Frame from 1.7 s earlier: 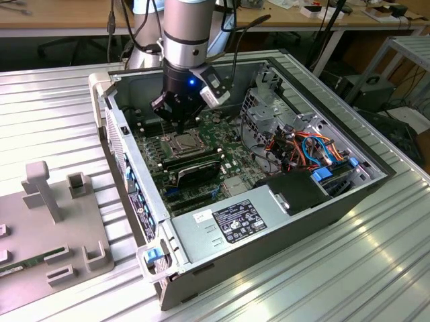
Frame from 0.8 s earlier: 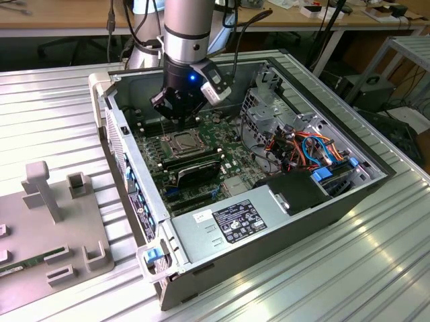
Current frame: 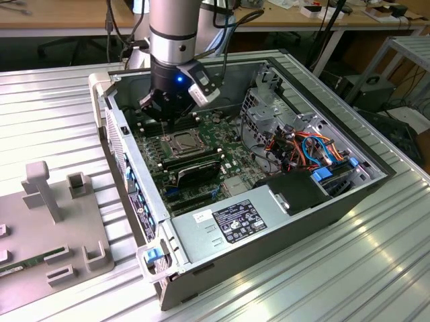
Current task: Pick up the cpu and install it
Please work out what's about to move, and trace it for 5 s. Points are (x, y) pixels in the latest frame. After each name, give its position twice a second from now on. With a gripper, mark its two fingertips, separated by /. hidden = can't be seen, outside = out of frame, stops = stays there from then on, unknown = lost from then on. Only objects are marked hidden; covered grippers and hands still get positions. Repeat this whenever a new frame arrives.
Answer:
gripper: (170, 130)/(170, 130) (161, 132)/(161, 132) (160, 132)/(160, 132) (158, 128)/(158, 128) (157, 127)/(156, 127) (157, 125)/(156, 125) (157, 123)/(157, 123) (155, 118)/(155, 118) (155, 117)/(155, 117) (158, 116)/(158, 116) (166, 115)/(166, 115)

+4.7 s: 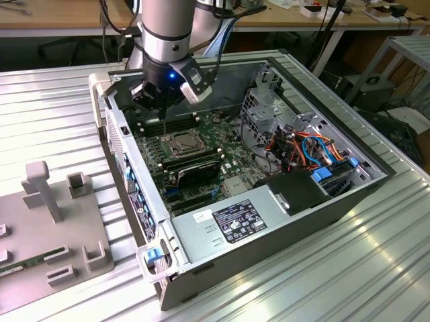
metal CPU socket lever: (165, 127) (169, 127) (174, 127) stops
gripper: (161, 116)/(161, 116) (170, 114)/(169, 114) (170, 114)/(170, 114) (173, 116)/(172, 116) (174, 118)/(174, 118) stops

